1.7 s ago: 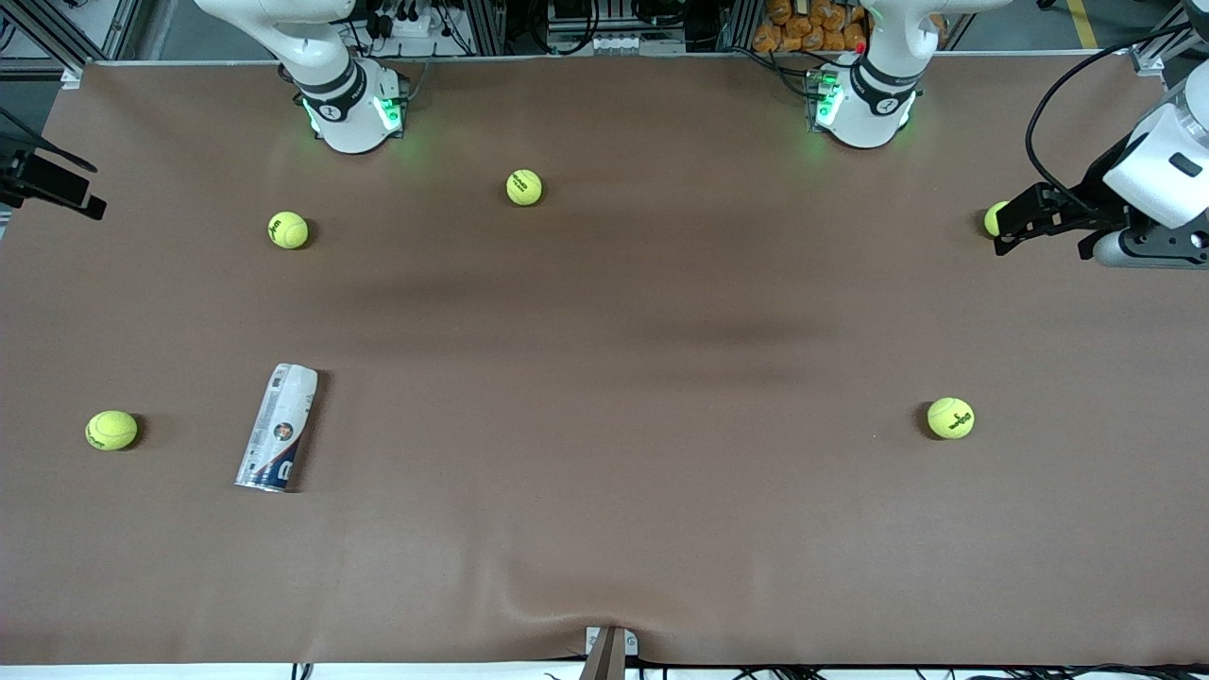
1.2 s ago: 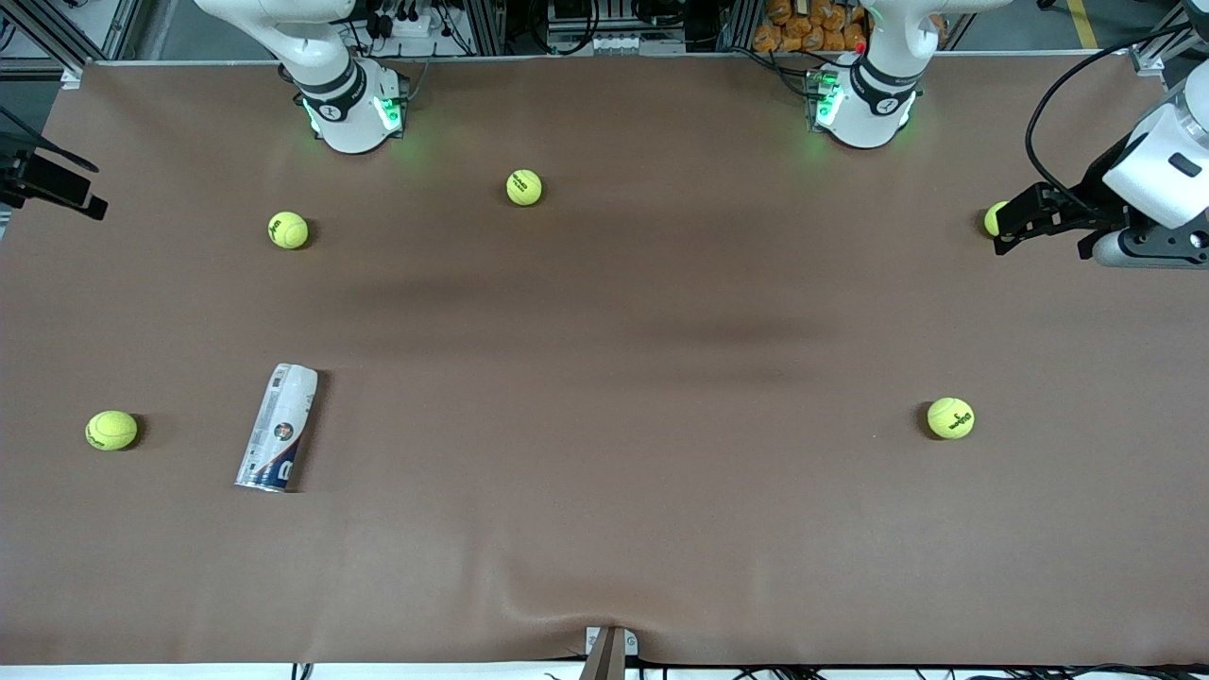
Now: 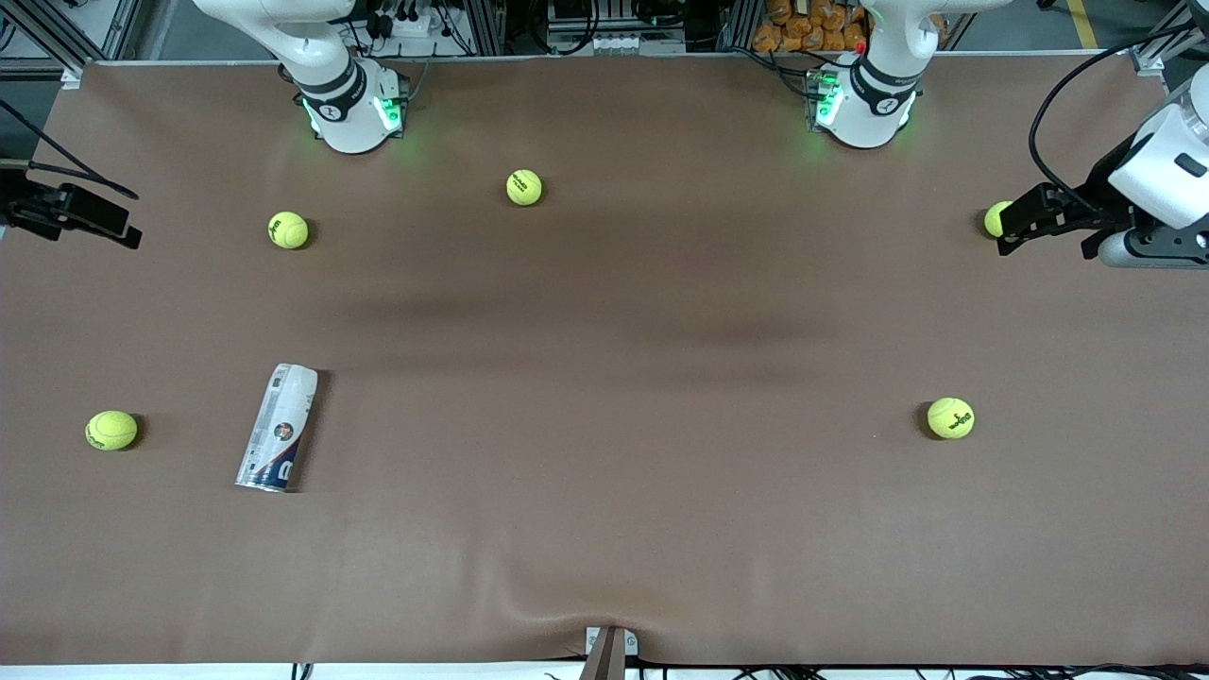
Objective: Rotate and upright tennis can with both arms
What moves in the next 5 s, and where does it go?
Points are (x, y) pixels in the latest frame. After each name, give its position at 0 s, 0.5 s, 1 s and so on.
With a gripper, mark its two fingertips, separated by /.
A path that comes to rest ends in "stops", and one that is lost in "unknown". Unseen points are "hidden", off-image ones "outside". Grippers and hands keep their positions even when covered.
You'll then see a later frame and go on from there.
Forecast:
white and blue tennis ball can: (278, 427) (278, 427) (278, 427) (278, 427) (278, 427) (281, 430) (327, 435) (460, 406) (573, 376) (606, 375) (615, 390)
robot's right gripper: (61, 232)/(134, 240) (71, 245)/(143, 252) (147, 340)/(210, 347) (224, 408)/(277, 414) (251, 429)/(301, 430) (264, 427)/(305, 427) (294, 444)/(331, 438) (445, 417)/(479, 395) (567, 381)/(586, 348) (607, 403)/(610, 368) (615, 410)/(613, 368)

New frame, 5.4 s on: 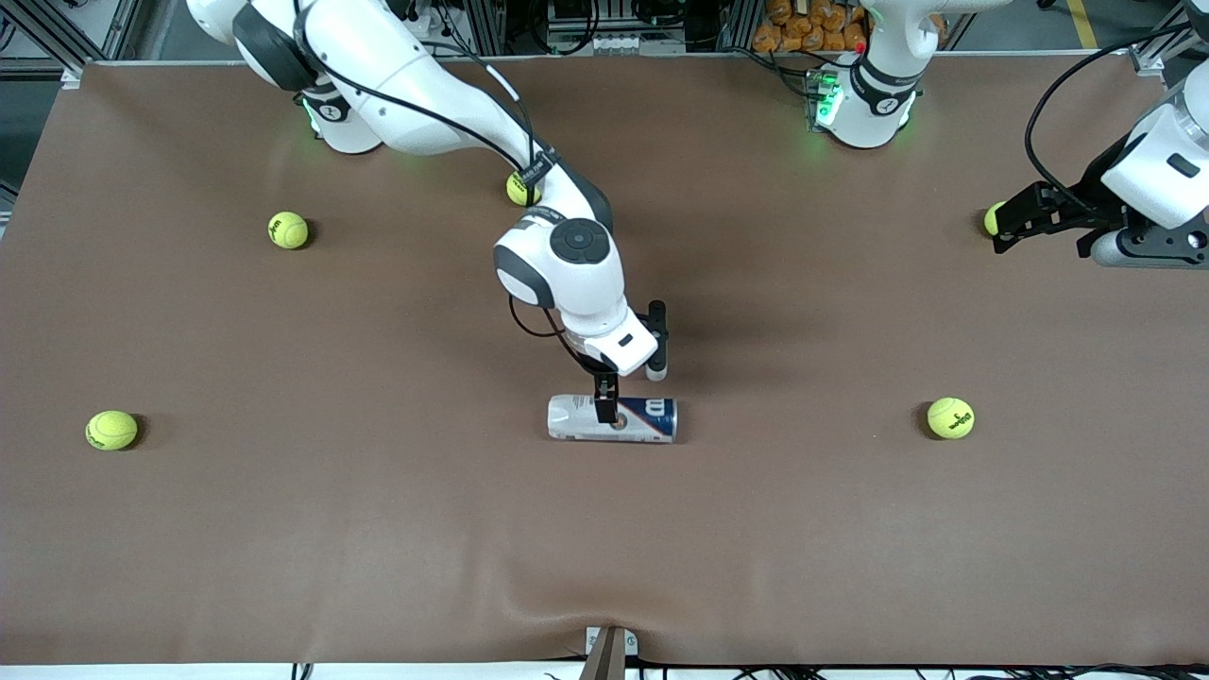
white and blue tennis ball can: (612, 417) (613, 416) (614, 393) (614, 380) (614, 386) stops
robot's left gripper: (998, 247)/(1076, 250) (998, 247)/(1076, 250) (994, 255)/(1070, 257) (965, 276)/(1036, 280) (912, 295)/(968, 305) (853, 339)/(887, 347) (773, 373)/(803, 382) (746, 394)/(764, 408) (704, 391)/(722, 403) (688, 394)/(704, 404) (659, 388)/(676, 398)
robot's right gripper: (611, 420)/(613, 375) (521, 438)/(552, 388) (322, 395)/(384, 354) (116, 308)/(193, 288) (64, 213)/(142, 217) (36, 187)/(109, 197) (29, 196)/(104, 202) stops

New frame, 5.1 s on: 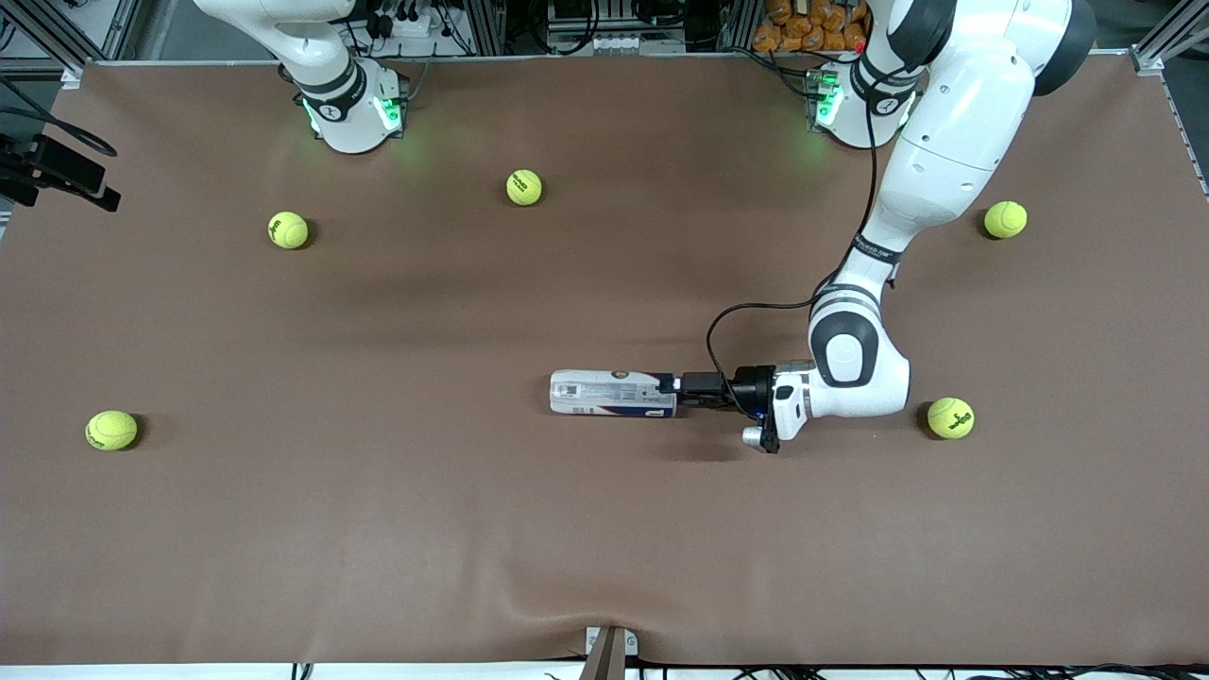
white and blue tennis ball can: (614, 395) (614, 395) (611, 395) (590, 395) (585, 397) (593, 373) (605, 343) (619, 316) (625, 299) stops
robot's left gripper: (659, 388)/(676, 398) (654, 387)/(670, 395) (653, 391)/(655, 392) (621, 390)/(622, 390) (609, 395)/(611, 395) (582, 358)/(585, 358) (595, 316)/(598, 315) (601, 281)/(604, 280) (597, 284)/(600, 283) stops

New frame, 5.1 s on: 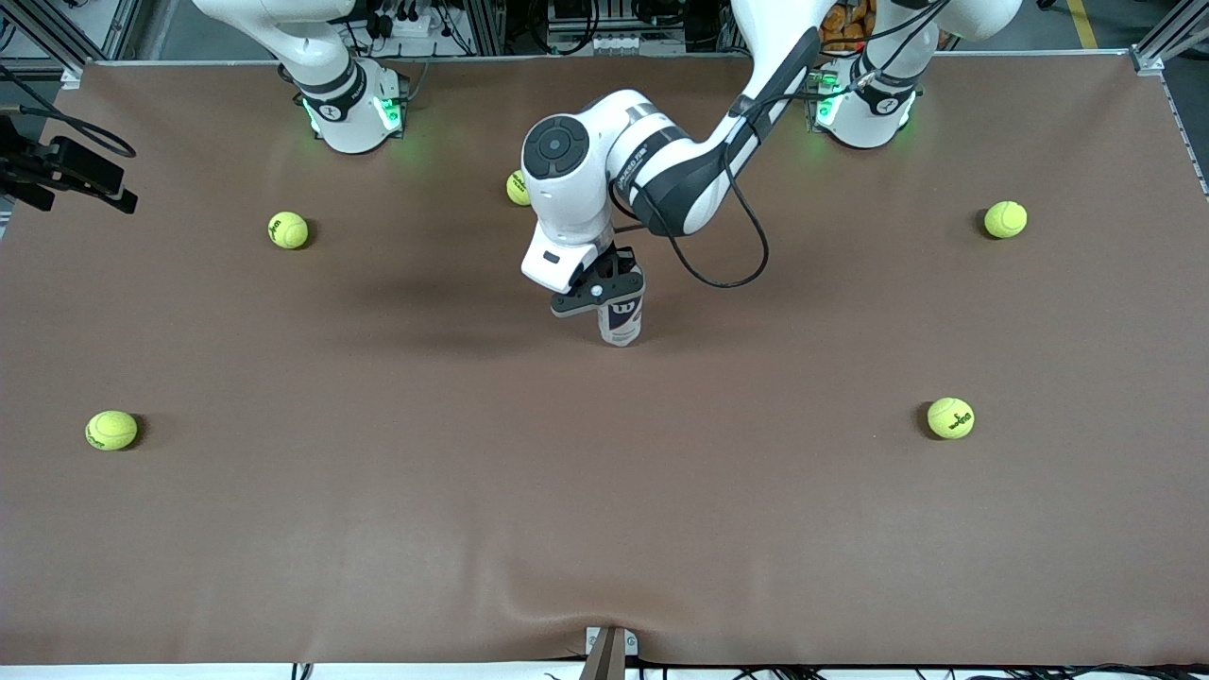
robot's left gripper: (593, 290)/(597, 289) (583, 293)/(603, 287) (563, 293)/(614, 280) (566, 286)/(623, 270) (627, 298)/(688, 273) (714, 280)/(784, 257) (858, 280)/(937, 261) (1029, 275)/(1116, 262) (1027, 275)/(1109, 265) (1024, 257)/(1101, 247) (1026, 255)/(1103, 246)

